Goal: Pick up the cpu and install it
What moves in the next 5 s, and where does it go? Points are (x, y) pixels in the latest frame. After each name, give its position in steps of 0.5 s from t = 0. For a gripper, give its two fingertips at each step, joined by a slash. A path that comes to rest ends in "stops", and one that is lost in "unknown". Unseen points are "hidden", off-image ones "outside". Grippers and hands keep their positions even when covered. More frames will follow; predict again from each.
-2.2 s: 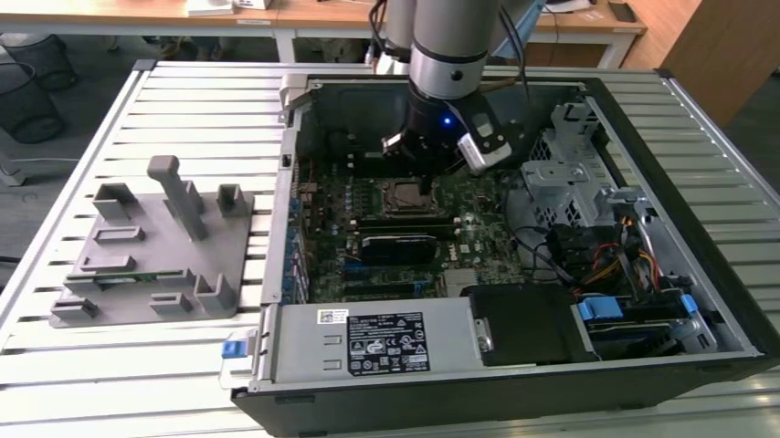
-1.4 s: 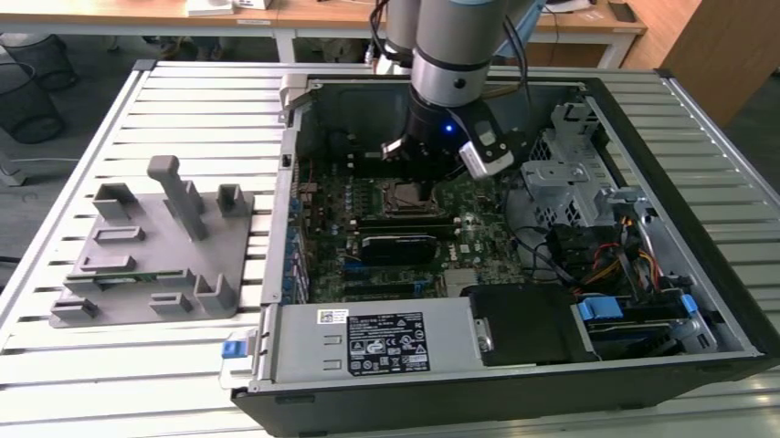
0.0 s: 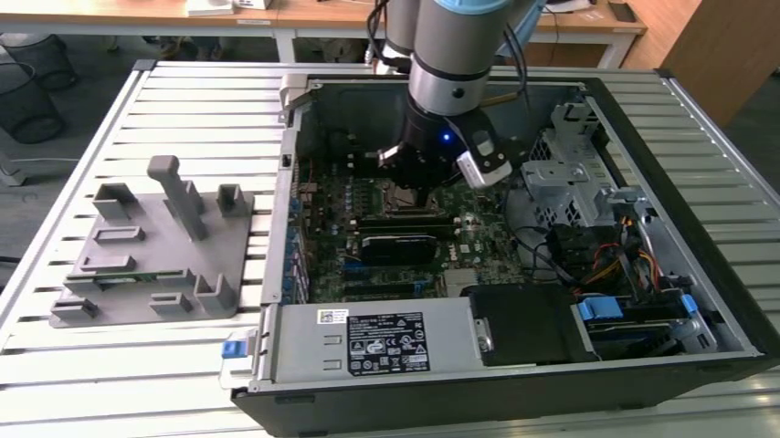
gripper: (419, 209)/(419, 209) (418, 210)/(417, 210) (411, 211)/(411, 211) (410, 211)/(409, 211) (409, 206)/(409, 206) (409, 207)/(408, 207) (407, 209)/(406, 210) (405, 211)/(404, 211) stops

